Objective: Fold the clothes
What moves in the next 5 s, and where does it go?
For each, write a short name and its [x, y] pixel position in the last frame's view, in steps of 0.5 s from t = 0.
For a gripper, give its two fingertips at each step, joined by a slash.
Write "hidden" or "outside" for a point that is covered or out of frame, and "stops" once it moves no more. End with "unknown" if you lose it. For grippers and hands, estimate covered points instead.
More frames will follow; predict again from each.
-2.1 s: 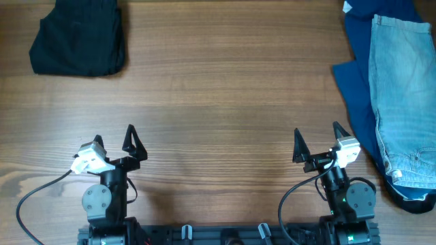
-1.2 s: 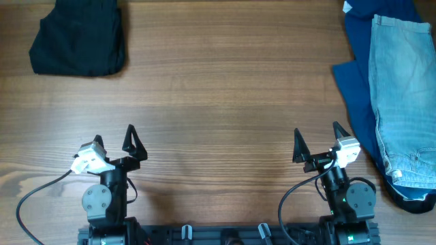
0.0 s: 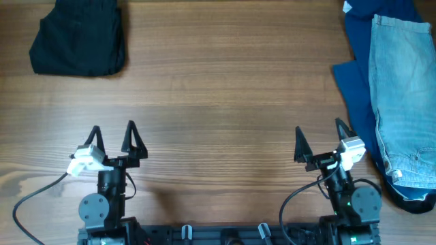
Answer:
light blue denim shorts: [405, 102] [405, 102] [405, 102] [405, 102] [405, 102] [405, 102] [405, 102] [405, 91] [318, 90] [219, 96] [193, 97]
robot's left gripper: [98, 126]/[130, 121] [96, 108]/[128, 99] [103, 100]/[135, 84] [109, 97]/[140, 81] [113, 95]/[142, 79] [113, 95]/[142, 79] [113, 95]/[142, 79] [113, 94]/[142, 79] [95, 96]/[122, 79] [55, 107]/[82, 81] [60, 104]/[86, 79]
robot's right gripper: [299, 127]/[335, 118] [298, 100]/[335, 91] [278, 73]/[310, 67] [405, 87]/[428, 119] outside outside outside outside [288, 43]/[288, 43] [170, 87]/[192, 81] [268, 45]/[300, 43]

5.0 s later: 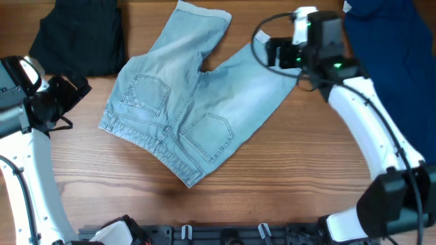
light blue denim shorts: [193, 97] [193, 97] [202, 97] [217, 98] [222, 99] [223, 99] [220, 98] [212, 95] [209, 92] stops
robot's left gripper: [60, 104]/[86, 79] [78, 98]/[106, 77] [81, 98]/[105, 78] [82, 101]/[106, 82] [123, 112]/[147, 99] [132, 122]/[154, 113] [132, 115]/[140, 113] [113, 75]/[116, 74] [130, 119]/[159, 105] [157, 172]/[172, 156] [169, 160]/[169, 159]
robot's right gripper: [268, 45]/[300, 43] [291, 65]/[310, 66] [301, 71]/[301, 71] [331, 84]/[350, 92] [309, 72]/[336, 78] [304, 68]/[332, 72] [305, 65]/[332, 69] [301, 64]/[327, 67] [292, 76]/[320, 86] [296, 75]/[323, 90] [300, 90]/[321, 103]

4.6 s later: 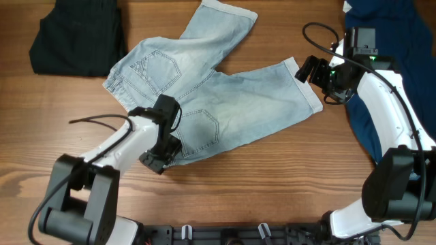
light blue denim shorts: [209, 92] [208, 92] [207, 92] [207, 105] [216, 109] [213, 102] [208, 95] [203, 93] [198, 93] [195, 93] [207, 100]
robot's left gripper: [161, 170]/[172, 156] [168, 160]/[169, 159] [168, 160]/[169, 159] [161, 168]/[161, 167] [164, 184]/[165, 183] [140, 149]/[140, 148] [129, 124]/[130, 123] [105, 125]/[115, 94] [119, 122]/[142, 99] [108, 134]/[130, 110] [107, 137]/[128, 112]
robot's right gripper: [297, 75]/[323, 90] [299, 98]/[316, 110] [310, 110]/[312, 112] [330, 109]/[331, 109] [356, 105]/[357, 105] [299, 52]/[299, 53] [276, 39]/[276, 39] [242, 31]/[266, 34] [242, 46]/[270, 41] [240, 66]/[258, 60] [256, 91]/[284, 94]

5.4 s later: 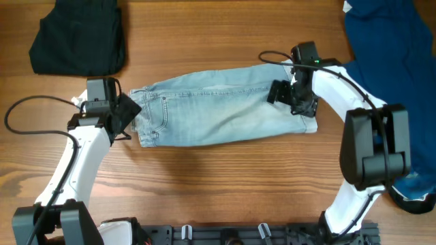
light blue denim shorts: [223, 108] [225, 109] [225, 109] [224, 109] [222, 108] [216, 101] [209, 95] [207, 99] [208, 102] stops
robot's left gripper: [107, 132]/[129, 108] [119, 105]/[146, 94] [141, 100]/[149, 98] [141, 86]/[141, 86] [141, 87]/[141, 87] [125, 85]/[126, 85] [119, 89]/[119, 89] [111, 90]/[111, 90] [114, 91]/[114, 91] [109, 82]/[128, 75] [107, 88]/[138, 76]
robot's right gripper: [270, 102]/[298, 112] [278, 88]/[308, 92] [296, 86]/[325, 92] [294, 85]/[315, 88] [299, 86]/[299, 86] [305, 67]/[305, 67] [298, 54]/[298, 54] [305, 75]/[305, 75] [300, 72]/[300, 72] [275, 62]/[291, 64] [264, 66]/[290, 67]

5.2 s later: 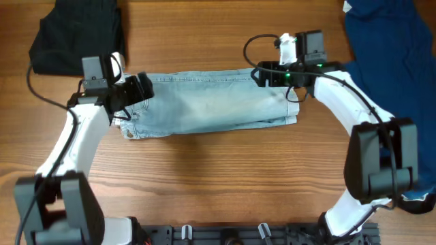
robot's left gripper: [123, 93]/[151, 84] [125, 102]/[153, 92] [104, 101]/[136, 90] [100, 121]/[129, 106] [95, 123]/[122, 107] [95, 122]/[122, 106] [93, 121]/[118, 106] [88, 118]/[112, 103] [100, 113]/[123, 101] [120, 108]/[139, 102] [130, 110]/[131, 110]
robot's right gripper: [252, 73]/[276, 73] [233, 80]/[255, 77] [234, 83]/[258, 82] [269, 96]/[269, 96] [269, 109]/[269, 109] [282, 96]/[282, 96] [279, 92]/[279, 92] stops

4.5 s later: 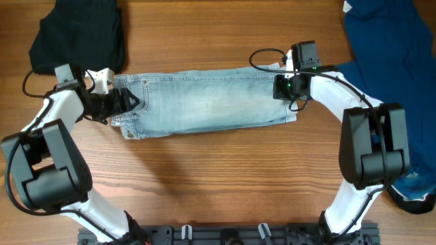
light blue denim shorts: [204, 102] [206, 102] [204, 100] [214, 97] [232, 96] [234, 96] [235, 95] [237, 94] stops
robot's left gripper: [120, 108]/[139, 102] [130, 110]/[131, 110] [113, 90]/[114, 89] [190, 71]/[190, 71] [230, 73]/[230, 73] [236, 75]/[237, 74] [237, 74]/[237, 74] [244, 70]/[244, 69] [260, 78]/[268, 75] [244, 81]/[269, 68] [215, 100]/[244, 106]
robot's right gripper: [278, 91]/[278, 91] [278, 92]/[278, 92] [269, 100]/[269, 100] [267, 101]/[267, 101] [266, 101]/[266, 101] [256, 96]/[256, 96] [282, 95]/[282, 95] [277, 100]/[277, 100] [273, 99]/[273, 100] [277, 97]/[277, 97] [310, 75]/[325, 87]

